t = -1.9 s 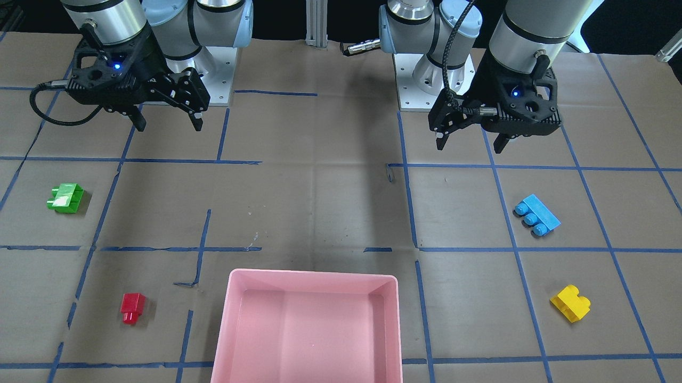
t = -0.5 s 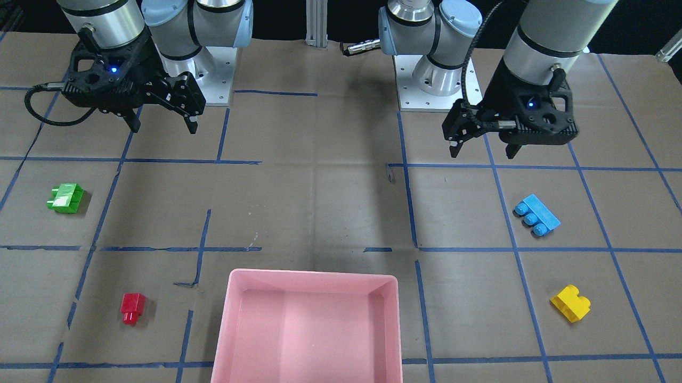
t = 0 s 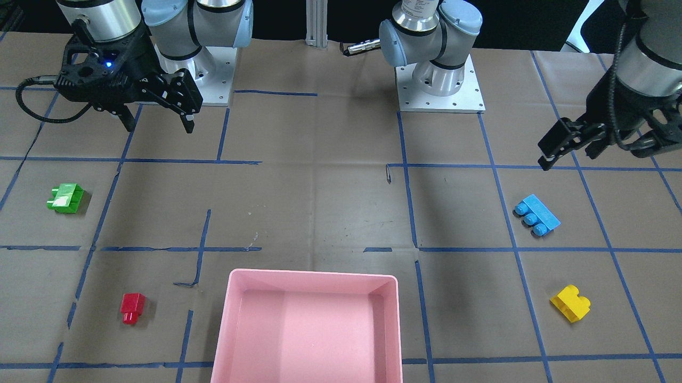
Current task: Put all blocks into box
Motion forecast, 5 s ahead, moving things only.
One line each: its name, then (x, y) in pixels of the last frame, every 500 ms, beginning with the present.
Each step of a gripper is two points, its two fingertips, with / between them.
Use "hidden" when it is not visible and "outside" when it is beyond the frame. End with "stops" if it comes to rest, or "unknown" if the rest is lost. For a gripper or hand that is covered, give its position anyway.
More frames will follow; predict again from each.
robot's left gripper: (587, 156)/(544, 167) (645, 152)/(617, 172) (629, 174)/(610, 197) (588, 192)/(570, 215) (567, 201)/(550, 224) (558, 212)/(541, 235) (551, 213)/(535, 236) (544, 211)/(527, 233) (545, 211)/(528, 233) (543, 213)/(530, 230) (540, 215)/(530, 229)
robot's right gripper: (191, 133)/(138, 131) (176, 144)/(125, 142) (108, 159)/(56, 161) (67, 177)/(15, 182) (48, 206)/(0, 210) (61, 208)/(19, 209) (66, 208)/(27, 207) (75, 206)/(37, 205) (79, 206)/(41, 205) (81, 202)/(44, 201) (81, 199)/(45, 197)

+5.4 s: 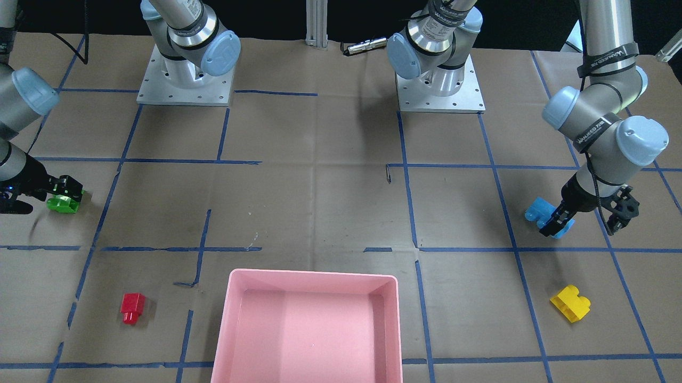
green block: (65, 199) (63, 199) (54, 199) hidden hidden hidden (74, 256) (145, 267) (221, 285) (265, 309) (302, 332)
blue block: (549, 217) (590, 223) (600, 235) (511, 274) (414, 316) (364, 343) (364, 354) stops
robot's left gripper: (553, 218)/(542, 232) (595, 226)/(582, 241) (609, 241)/(588, 254) (522, 284)/(493, 291) (414, 319)/(381, 321) (373, 351)/(342, 354) (376, 362)/(332, 365) (425, 325)/(370, 332) (559, 311)/(507, 323) (653, 310)/(618, 333) (644, 301)/(619, 330)
robot's right gripper: (80, 198)/(45, 197) (77, 198)/(53, 197) (71, 198)/(46, 197) (27, 197)/outside outside (11, 226)/outside (77, 252)/(44, 248) (157, 265)/(127, 259) (257, 289)/(229, 281) (303, 321)/(274, 313) (318, 322)/(282, 310)

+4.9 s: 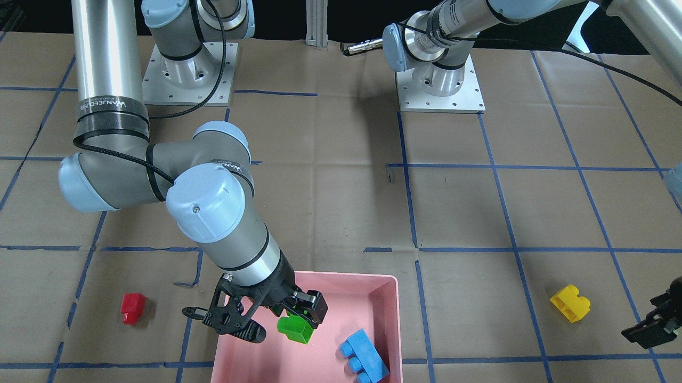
green block: (296, 327) (311, 339) stops
yellow block: (570, 303) (570, 303) (570, 303) (570, 303) (570, 303) (570, 303) (570, 302) (583, 304) (617, 311) (552, 327) (439, 347)
robot's left gripper: (652, 305)/(626, 335) (608, 294)/(585, 321) (588, 289)/(565, 314) (589, 286)/(567, 312) (583, 288)/(562, 314) (580, 290)/(562, 312) (576, 292)/(561, 308) (585, 290)/(570, 307) (624, 296)/(605, 311) (582, 327)/(553, 332) (450, 350)/(415, 352)
robot's right gripper: (315, 322)/(284, 311) (318, 320)/(274, 308) (262, 303)/(214, 299) (178, 278)/(125, 281) (154, 282)/(106, 287) (153, 287)/(108, 292) (152, 296)/(108, 300) (149, 298)/(106, 301) (151, 298)/(110, 300) (146, 300)/(123, 301) (142, 302)/(126, 303)

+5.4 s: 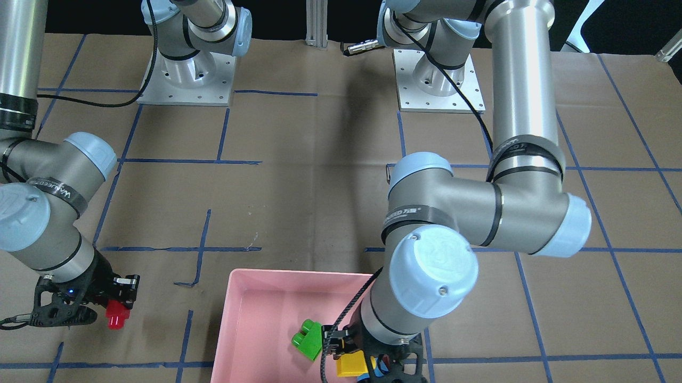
yellow block: (353, 362) (330, 370) stops
red block: (117, 313) (104, 295) (154, 303) (206, 311) (259, 319) (288, 328) (291, 316) (289, 299) stops
robot's left gripper: (373, 352)/(339, 354) (349, 362)/(314, 365) (397, 351)/(345, 358) (502, 308)/(449, 318) (508, 213)/(458, 218) (506, 166)/(454, 170) (498, 159)/(445, 162) (500, 157)/(448, 160) (500, 159)/(451, 159) (503, 153)/(454, 152) (514, 152)/(462, 153)
robot's right gripper: (131, 304)/(114, 305) (121, 288)/(103, 289) (115, 273)/(96, 274) (172, 267)/(153, 265) (268, 300)/(251, 297) (306, 319)/(289, 316) (315, 319)/(277, 313) (304, 296)/(256, 292) (268, 232)/(216, 233) (239, 133)/(185, 135) (211, 78)/(160, 76)

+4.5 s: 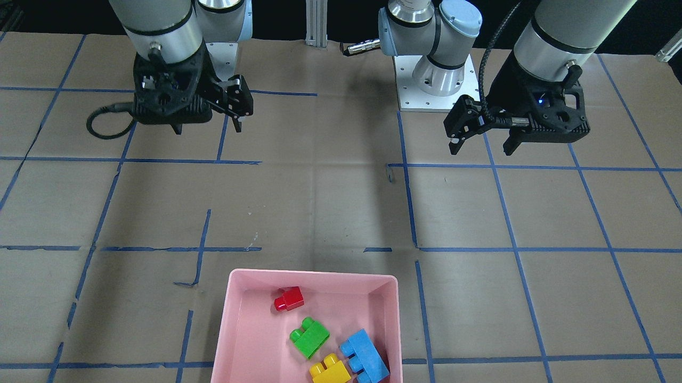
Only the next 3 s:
robot's right gripper: (238, 131)/(184, 132) (211, 78)/(159, 75) (196, 81)/(147, 78) (188, 99)/(135, 96) (200, 103)/(148, 101) (206, 104)/(154, 102) (206, 106)/(154, 104)

